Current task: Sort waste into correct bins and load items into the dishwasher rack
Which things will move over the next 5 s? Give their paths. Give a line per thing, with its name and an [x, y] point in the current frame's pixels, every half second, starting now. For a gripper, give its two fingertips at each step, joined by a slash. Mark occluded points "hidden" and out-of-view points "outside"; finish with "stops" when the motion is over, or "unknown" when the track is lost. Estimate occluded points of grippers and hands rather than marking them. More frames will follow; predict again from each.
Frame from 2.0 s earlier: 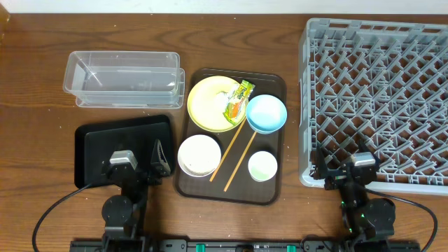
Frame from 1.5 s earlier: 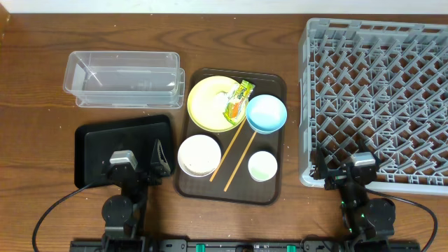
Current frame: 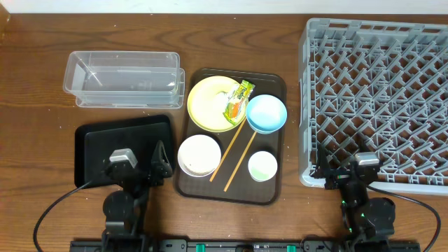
crumpled white tissue: [225, 97] [225, 97] [225, 97] [225, 97] [225, 97] [225, 97] [225, 97] [225, 97] hidden [173, 53] hidden
yellow-green snack wrapper: [238, 102] [238, 102] [238, 102] [238, 102] [238, 102] [238, 102] [238, 102] [238, 102] [237, 106] [230, 110] [229, 111]
robot's left gripper: [128, 148]/[160, 143] [129, 146]/[162, 139] [130, 150]/[164, 140] [142, 131]/[175, 124] [171, 84]/[204, 85] [198, 88]/[225, 92] [205, 95]/[227, 98] [214, 98]/[225, 100] [215, 104]/[215, 104] [163, 68]/[164, 68] [144, 72]/[164, 70]
robot's right gripper: [320, 146]/[358, 142] [330, 130]/[371, 129] [318, 112]/[357, 109] stops

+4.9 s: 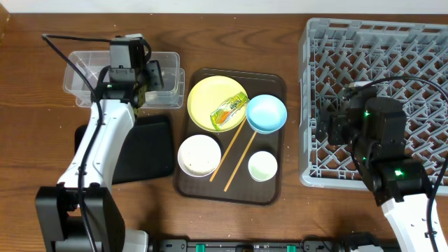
yellow-green snack wrapper: [229, 111] [229, 111] [229, 111] [231, 109] [208, 87] [178, 60] [163, 71] [155, 87] stops
robot's left gripper: [136, 72]/[156, 69] [190, 87]/[215, 94] [213, 111]/[234, 121] [220, 117]/[228, 121] [220, 120]/[221, 121] [166, 75]/[167, 75] [124, 73]/[145, 73] [155, 105]/[180, 98] [190, 133]/[217, 130] [213, 147]/[228, 146] [219, 149]/[220, 149]

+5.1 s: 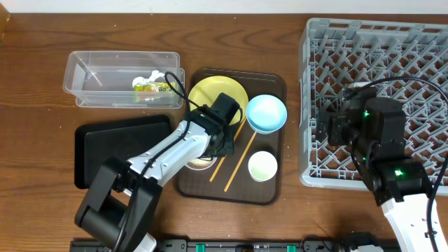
white bowl: [198, 150] [190, 149] [162, 135] [156, 133] [151, 129] [152, 127] [151, 126] [150, 125] [150, 126] [158, 127] [181, 136]
rice: [198, 155] [189, 155] [159, 143] [149, 146] [145, 149] [148, 149] stops
robot's left gripper: [218, 150]/[219, 150] [213, 145]/[214, 145] [175, 126]/[176, 126] [159, 122]/[159, 122] [145, 114]/[144, 114] [143, 112]/[143, 111] [143, 112]/[143, 111] [144, 115]/[144, 114] [143, 113]/[143, 111] [149, 115]/[149, 115] [193, 139]/[194, 139]

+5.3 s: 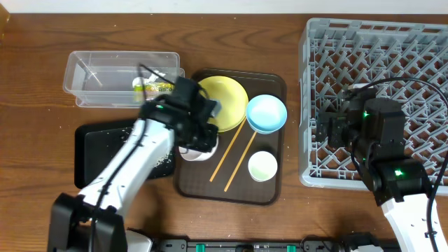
white bowl: [197, 141] [202, 144] [207, 146] stops
white cup: [262, 166] [262, 166] [262, 166] [260, 167] [249, 142] [239, 97] [257, 100] [265, 106] [266, 103] [266, 98] [307, 86]
wooden chopstick: [229, 148] [235, 152] [242, 157] stops
robot's left gripper: [214, 144]/[215, 144] [212, 150]/[225, 154] [226, 138]/[244, 146] [244, 161]/[256, 168] [242, 152]/[243, 152] [220, 85]/[220, 84] [252, 109]/[252, 109] [253, 110]/[253, 110] [253, 110]/[254, 110] [236, 117]/[246, 112] [199, 109]/[214, 105]
robot's right gripper: [316, 114]/[355, 111] [316, 114]/[355, 111] [316, 114]/[355, 111] [316, 114]/[355, 112] [321, 114]/[361, 113] [287, 125]/[317, 113] [262, 130]/[270, 107] [263, 125]/[264, 99] [264, 121]/[264, 102] [263, 112]/[268, 98] [288, 90]/[303, 83]

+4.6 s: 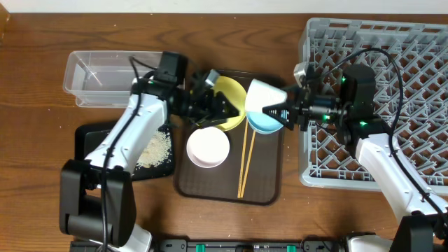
white cup: [266, 97] [317, 83] [374, 111] [393, 138] [388, 142] [389, 142] [389, 142] [389, 142] [389, 142] hidden [389, 142]
light blue bowl: [266, 114] [266, 114] [266, 114] [266, 114] [266, 114] [266, 114] [266, 114] [265, 115] [265, 110] [282, 73] [334, 20]
robot's left gripper: [225, 119]/[237, 113] [195, 108]/[211, 104] [191, 107]/[207, 104] [191, 108]/[207, 105] [190, 108]/[208, 105] [182, 114]/[200, 110] [155, 124]/[175, 119] stops
robot's right gripper: [265, 107]/[271, 95] [302, 84]/[320, 80] [381, 119]/[405, 126] [384, 137]/[406, 145] [366, 124]/[401, 140] [308, 75]/[340, 74] [263, 103]/[291, 94] [274, 109]/[285, 106] [281, 110]/[281, 110] [304, 58]/[304, 58] [380, 15]/[380, 15]

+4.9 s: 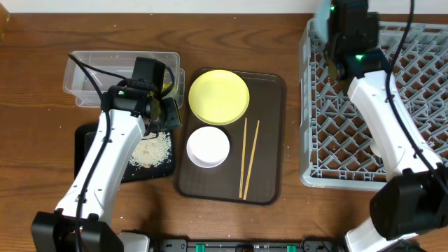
white bowl: [208, 147] [208, 147] [208, 147] [208, 147] [208, 147] [208, 147] [208, 147] [208, 147] [208, 147] [215, 143] [272, 81]
light blue bowl: [328, 19] [360, 24] [350, 34] [348, 33] [345, 32] [343, 32] hidden hidden [324, 58] [324, 58] hidden
robot's left gripper: [153, 124]/[174, 119] [153, 125]/[174, 119] [153, 126]/[174, 120] [153, 127]/[174, 121] [153, 128]/[173, 122] [153, 128]/[173, 123] [152, 128]/[173, 123] [126, 140]/[149, 129] [117, 143]/[141, 128] stops
robot's right gripper: [367, 15]/[367, 15] [379, 28]/[379, 28] [364, 34]/[364, 34] [363, 29]/[363, 29] [360, 36]/[360, 36] [349, 54]/[349, 54] [322, 67]/[346, 64] [257, 94]/[277, 87] [224, 140]/[238, 131] [230, 143]/[230, 143] [295, 67]/[295, 67]

